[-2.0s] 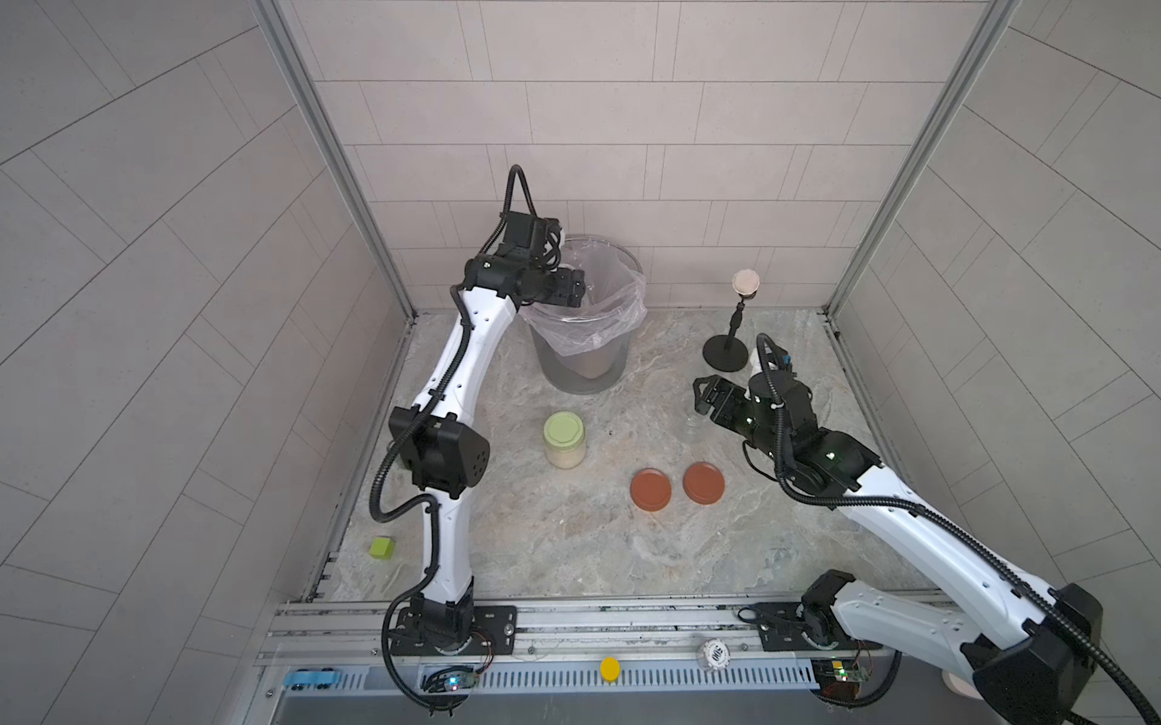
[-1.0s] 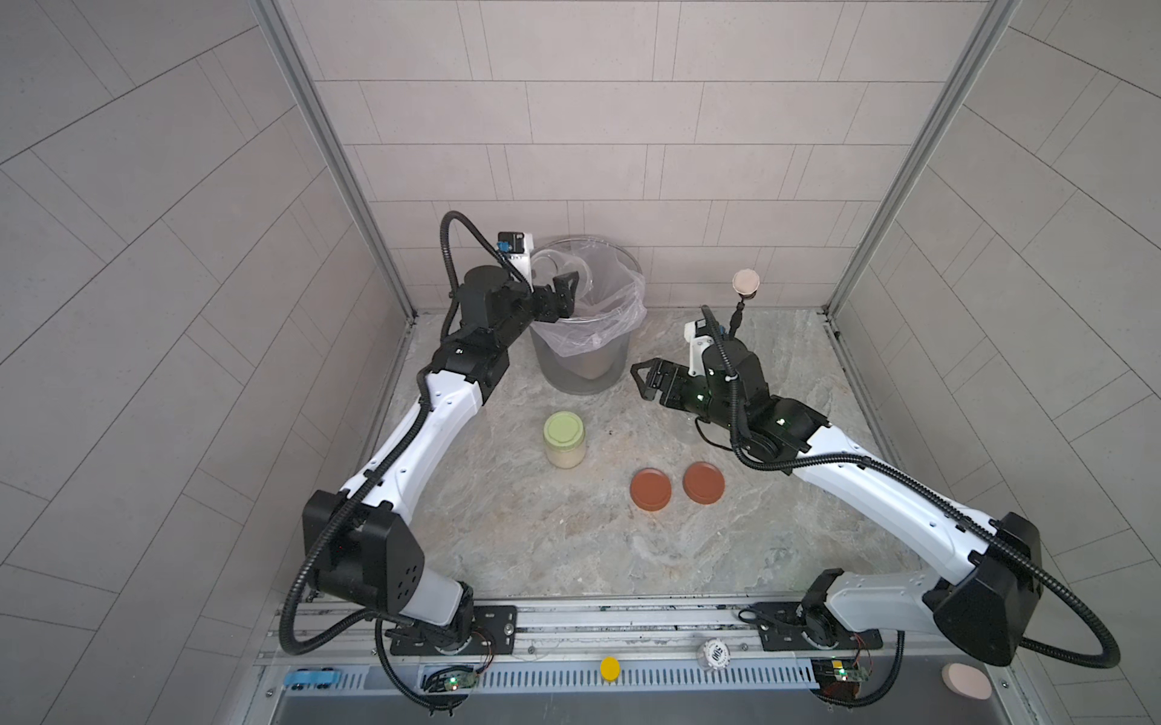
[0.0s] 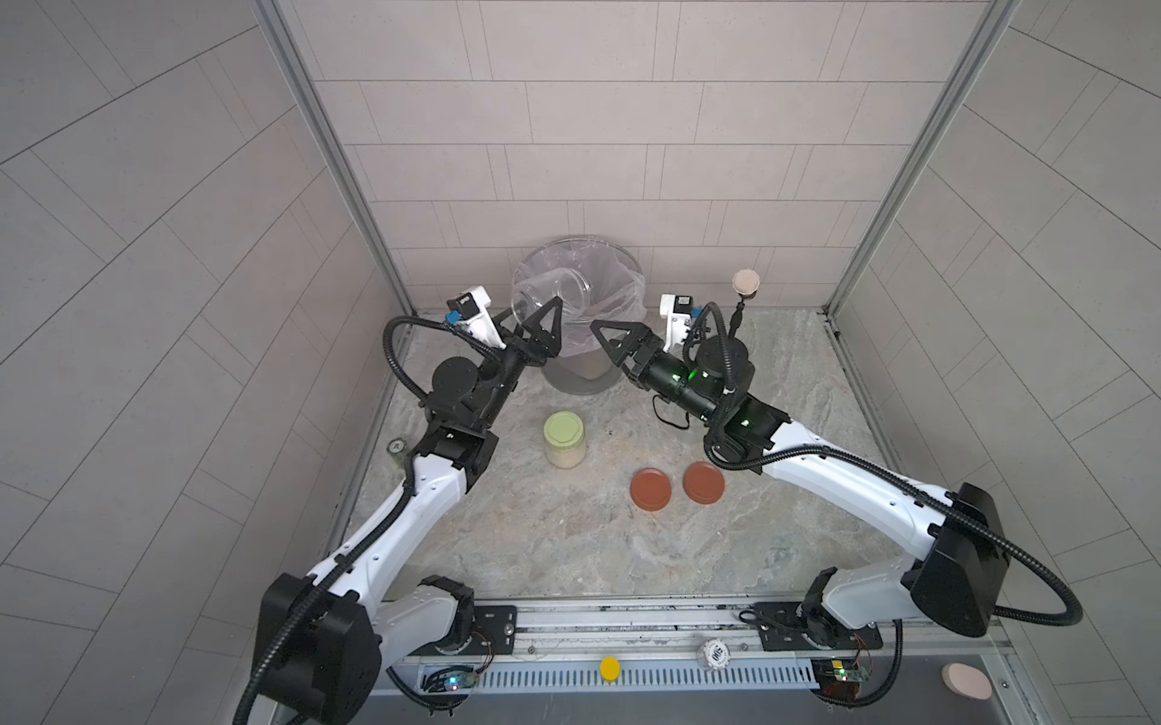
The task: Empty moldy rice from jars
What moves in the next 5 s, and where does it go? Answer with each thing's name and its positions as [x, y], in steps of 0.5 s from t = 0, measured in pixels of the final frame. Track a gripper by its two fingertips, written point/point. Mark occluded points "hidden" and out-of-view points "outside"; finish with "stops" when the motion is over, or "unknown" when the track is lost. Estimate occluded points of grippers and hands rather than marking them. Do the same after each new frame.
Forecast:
empty clear jar: [550, 299] [551, 302] [553, 305] [561, 314] [563, 316] [574, 319] [612, 331] [640, 401] [628, 433] stops
left gripper: [559, 299]/[522, 303] [557, 307]/[522, 308] [556, 312]/[522, 314] [564, 321]/[528, 325] [568, 321]/[530, 327] [574, 325]/[533, 332] [562, 341]/[530, 343] [537, 399]/[512, 406] [531, 436]/[513, 425] [529, 443]/[511, 431] [527, 451]/[508, 437]
right gripper: [591, 324]/[615, 353] [581, 318]/[601, 349] [570, 309]/[587, 347] [568, 295]/[582, 339] [568, 294]/[583, 337] [569, 300]/[591, 336] [594, 314]/[612, 353] [625, 396]/[639, 428] [609, 428]/[624, 457] [609, 434]/[622, 463] [608, 439]/[620, 469]

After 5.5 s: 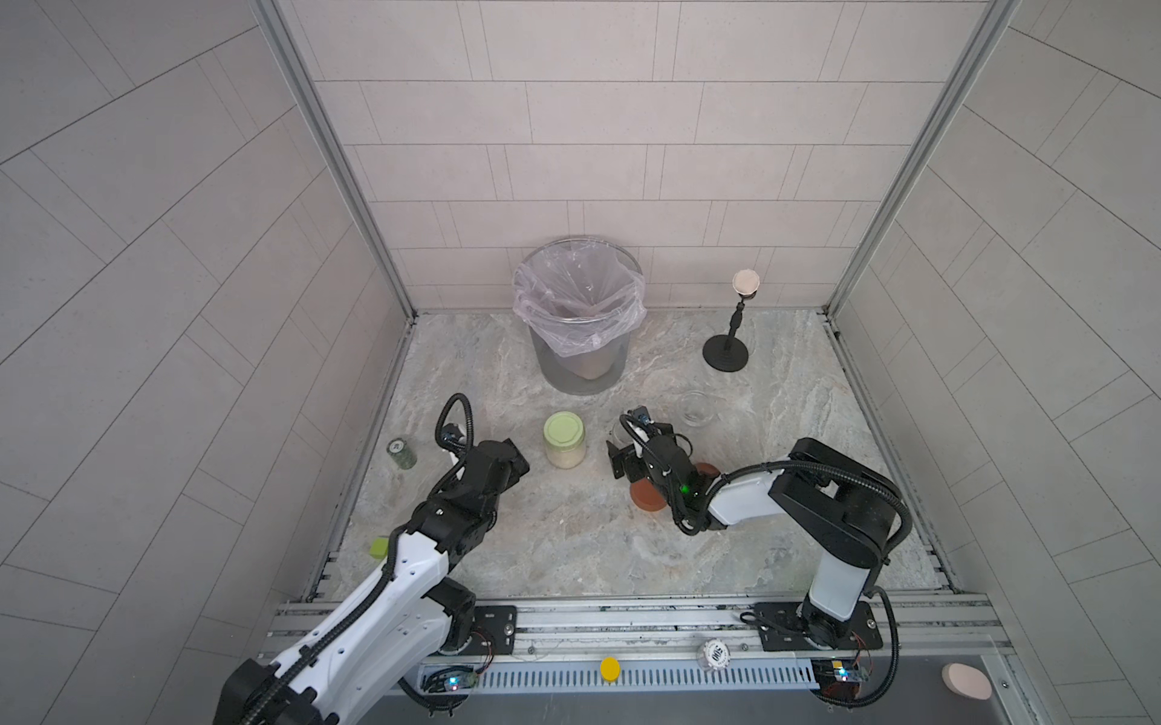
clear jar of rice: [564, 442] [564, 442] [564, 442] [562, 442] [557, 442] [553, 440] [555, 439] [559, 442] [586, 415] [622, 410] [624, 411]
light green lid: [564, 428] [564, 428] [564, 428] [562, 428] [555, 430] [551, 428] [553, 426] [557, 428] [586, 397] [624, 390] [626, 391]
left gripper: [524, 459]/[506, 442] [523, 462]/[505, 444] [522, 468]/[504, 447] [521, 473]/[503, 449] [517, 478]/[499, 453] [519, 482]/[501, 455] [517, 480]/[501, 453] [522, 448]/[492, 446] [559, 448]/[522, 446] [611, 455]/[579, 437] [626, 448]/[591, 426]
right gripper: [608, 444]/[619, 475] [608, 433]/[623, 469] [583, 453]/[608, 485] [554, 467]/[580, 495] [544, 460]/[566, 484] [528, 446]/[550, 469] [533, 440]/[551, 466] [535, 442]/[557, 464] [562, 410]/[588, 433] [599, 401]/[622, 424] [600, 402]/[628, 426]

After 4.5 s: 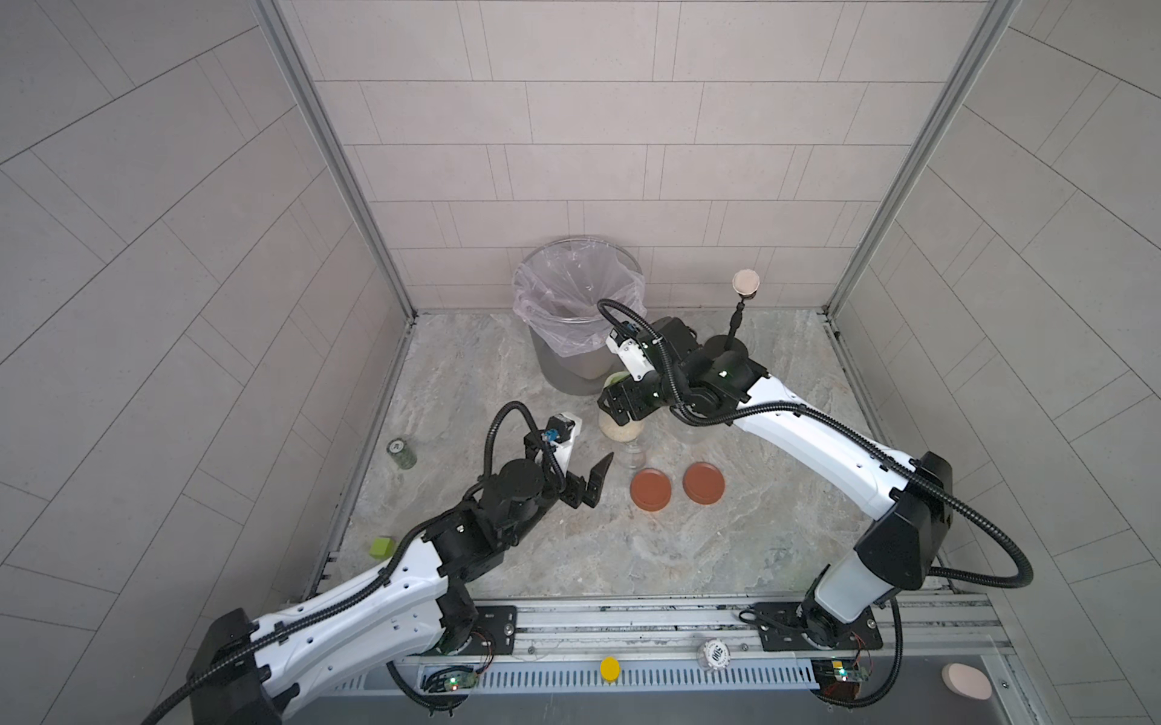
left gripper: [611, 455]/[579, 437] [626, 448]/[591, 426] [630, 443]/[593, 422] [633, 439]/[594, 417] [635, 435]/[595, 415] [640, 434]/[599, 411] [644, 433]/[600, 410] [628, 442]/[590, 413] stops
right gripper: [599, 401]/[622, 424] [600, 402]/[628, 426] [600, 401]/[627, 425] [599, 399]/[626, 424] [599, 399]/[626, 424] [605, 393]/[633, 420] [610, 390]/[639, 419] [615, 381]/[642, 410] [637, 377]/[666, 399] [620, 388]/[648, 404] [611, 395]/[640, 410]

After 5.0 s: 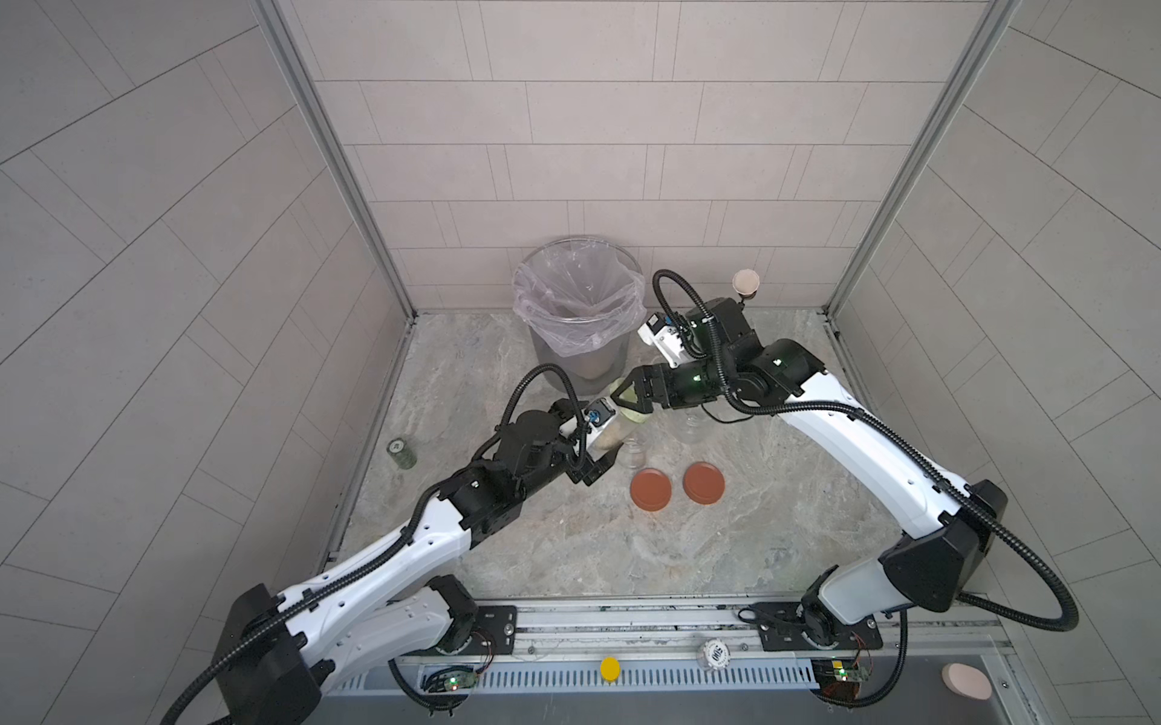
right gripper: [611, 395]/[640, 410] [611, 397]/[639, 410] [618, 414]/[634, 394] [625, 426]/[627, 383] [629, 429]/[620, 379] [629, 428]/[620, 375] [629, 426]/[619, 371] [640, 419]/[640, 368] [636, 405]/[648, 374] [616, 389]/[636, 387] [600, 384]/[624, 397]

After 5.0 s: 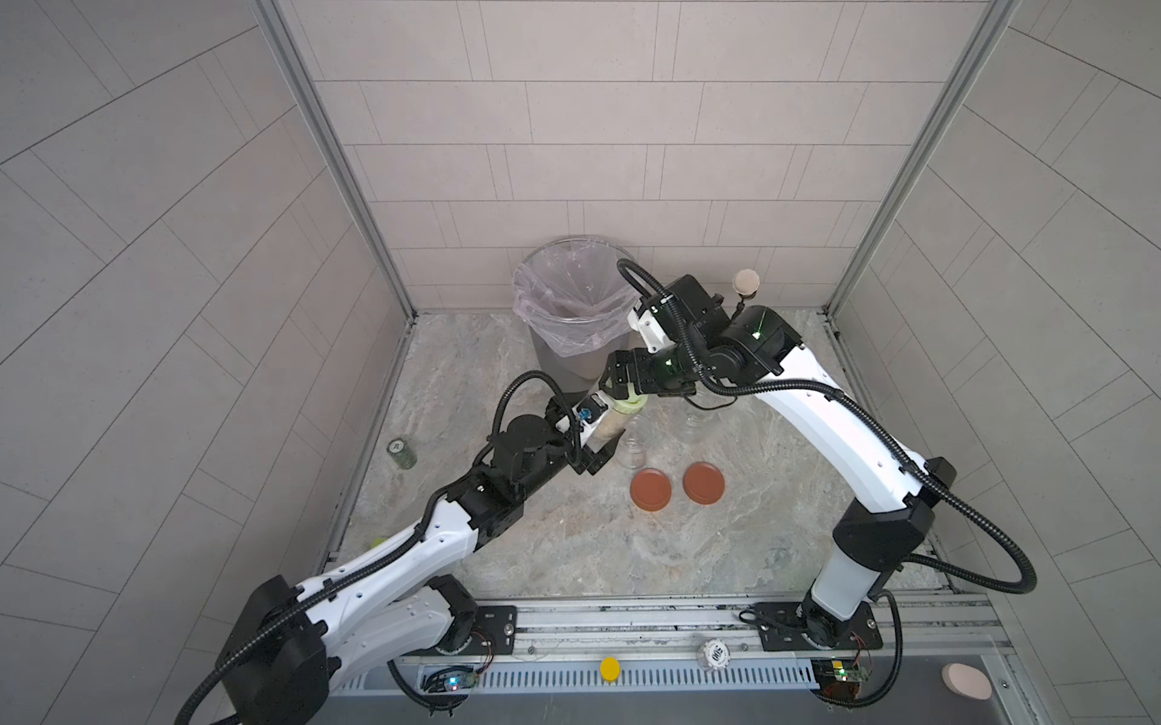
clear jar of rice: [611, 411] [611, 411] [610, 415] [608, 418] [608, 422] [608, 421] [608, 420] [609, 418] [592, 419] [552, 429] [512, 438]
light green lid: [624, 393] [624, 393] [622, 395] [621, 398] [619, 402] [617, 398] [620, 397] [627, 397] [627, 410] [612, 442] [596, 474]
left gripper: [624, 431]/[584, 401] [624, 431]/[584, 401] [622, 433]/[582, 402] [621, 436]/[581, 406] [624, 442]/[582, 409] [626, 442]/[582, 410] [630, 442]/[584, 410] [630, 441]/[585, 408] [611, 440]/[567, 412] [574, 443]/[529, 426] [537, 445]/[490, 441]
right gripper: [600, 384]/[624, 397] [600, 386]/[624, 401] [597, 388]/[620, 402] [595, 393]/[620, 406] [606, 409]/[617, 393] [608, 417]/[618, 383] [619, 423]/[619, 376] [629, 423]/[622, 373] [631, 434]/[621, 390] [618, 467]/[603, 430] [605, 501]/[586, 470]

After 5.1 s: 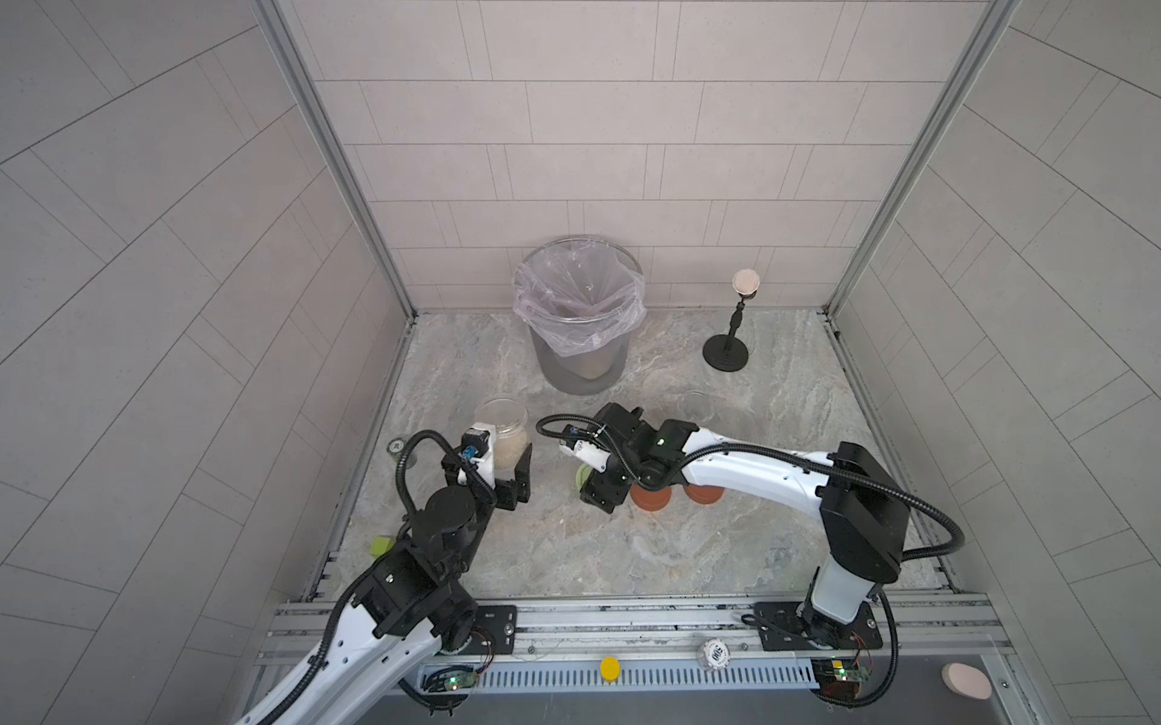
clear jar of rice: [504, 440] [497, 446] [497, 446] [496, 447] [497, 445] [514, 425] [550, 386] [579, 349] [579, 340] [568, 318] [564, 303]
left gripper: [530, 446]/[483, 444] [522, 449]/[475, 448] [522, 449]/[475, 448] [522, 451]/[474, 450] [524, 451]/[475, 448] [539, 436]/[490, 429] [573, 403]/[528, 391] [599, 369]/[558, 353] [601, 360]/[559, 343] [587, 338]/[548, 322] [582, 324]/[542, 308]
right gripper: [602, 507]/[582, 478] [591, 522]/[568, 497] [586, 529]/[562, 506] [585, 521]/[560, 497] [589, 508]/[564, 481] [618, 468]/[597, 435] [656, 411]/[637, 372] [642, 383]/[613, 348] [615, 363]/[584, 332] [585, 341]/[558, 314] [575, 319]/[551, 290]

